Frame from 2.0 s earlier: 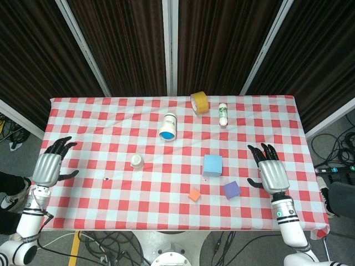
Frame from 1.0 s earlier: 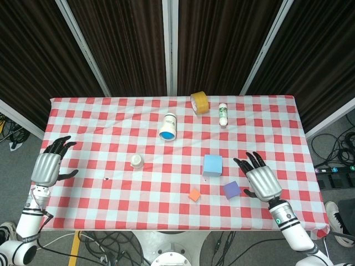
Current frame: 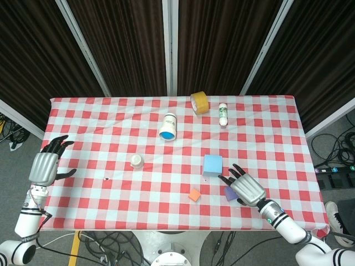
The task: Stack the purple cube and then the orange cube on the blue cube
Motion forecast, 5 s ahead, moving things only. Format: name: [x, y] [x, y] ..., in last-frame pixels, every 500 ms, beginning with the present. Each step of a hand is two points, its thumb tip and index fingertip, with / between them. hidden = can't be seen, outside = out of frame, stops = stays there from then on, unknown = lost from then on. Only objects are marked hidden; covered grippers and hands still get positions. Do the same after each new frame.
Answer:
purple cube: [232, 192] [231, 184] [227, 171] [219, 162] [215, 160] stops
left hand: [76, 170]/[74, 142] [76, 170]/[74, 142] [76, 169]/[74, 142] [74, 169]/[72, 141] [73, 169]/[70, 141] [73, 169]/[70, 141] [73, 169]/[69, 141] [72, 169]/[69, 141] stops
right hand: [237, 199]/[219, 176] [235, 191]/[219, 166] [230, 178]/[217, 150] [220, 170]/[210, 141] [216, 168]/[206, 139] [217, 169]/[206, 140] [211, 174]/[197, 145] [198, 185]/[176, 159] [194, 195]/[175, 181] [195, 199]/[175, 188] [195, 199]/[175, 188]

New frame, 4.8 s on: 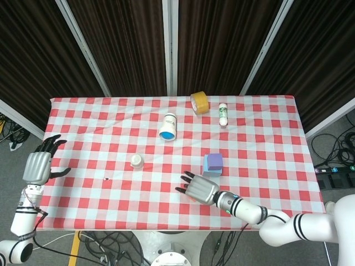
orange cube: [194, 195] [194, 195] [194, 196] [194, 194] [189, 177] [196, 156] [211, 152] [219, 157] stops
right hand: [195, 199]/[175, 188] [195, 199]/[174, 188] [196, 199]/[175, 188] [196, 199]/[175, 186] [192, 182]/[172, 165] [197, 162]/[182, 140] [211, 158]/[198, 132] [218, 164]/[207, 137] stops

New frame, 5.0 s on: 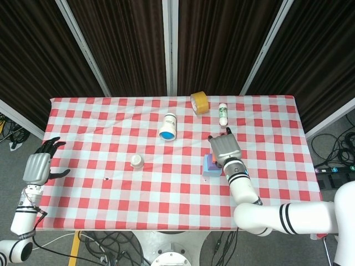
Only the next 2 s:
right hand: [216, 163]/[209, 137] [217, 164]/[209, 138] [216, 165]/[208, 139] [228, 153]/[220, 122] [263, 158]/[261, 124]

